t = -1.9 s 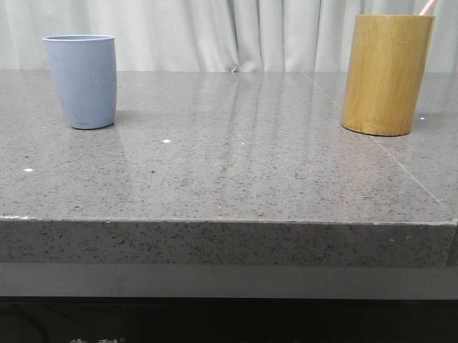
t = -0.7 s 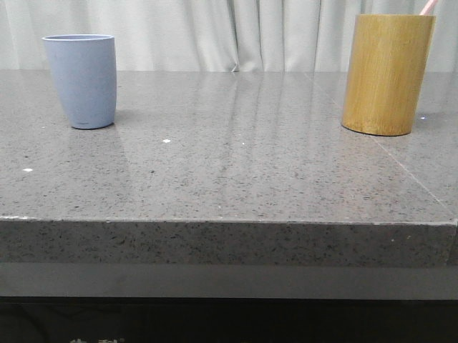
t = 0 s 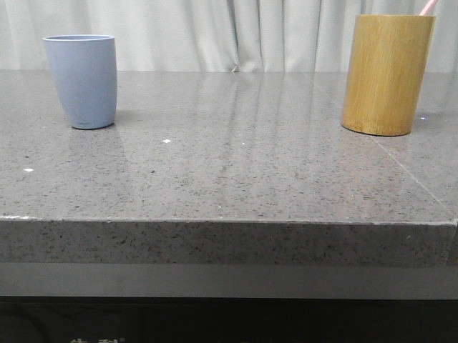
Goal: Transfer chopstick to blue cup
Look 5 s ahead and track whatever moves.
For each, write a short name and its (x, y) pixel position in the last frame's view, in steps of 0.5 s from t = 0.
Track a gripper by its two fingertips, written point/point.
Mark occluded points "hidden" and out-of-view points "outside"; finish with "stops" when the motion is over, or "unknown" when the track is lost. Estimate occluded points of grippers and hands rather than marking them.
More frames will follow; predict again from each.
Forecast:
blue cup: (83, 81) (83, 81) (83, 81) (83, 81) (83, 81) (83, 81) (91, 76) (134, 51) (204, 61) (245, 73) (243, 85)
black gripper: outside outside outside outside (6, 16)/(72, 20) (24, 32)/(68, 35) (55, 49)/(69, 49) (97, 25)/(111, 25) (169, 37)/(182, 37) (211, 51)/(224, 50) (209, 51)/(230, 51)

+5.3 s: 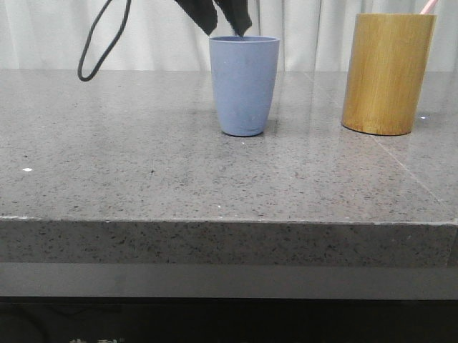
pink chopstick: (400, 51) (400, 51) (400, 51) (400, 51) (401, 48) (402, 44) hidden hidden (245, 23) (249, 42) (256, 48)

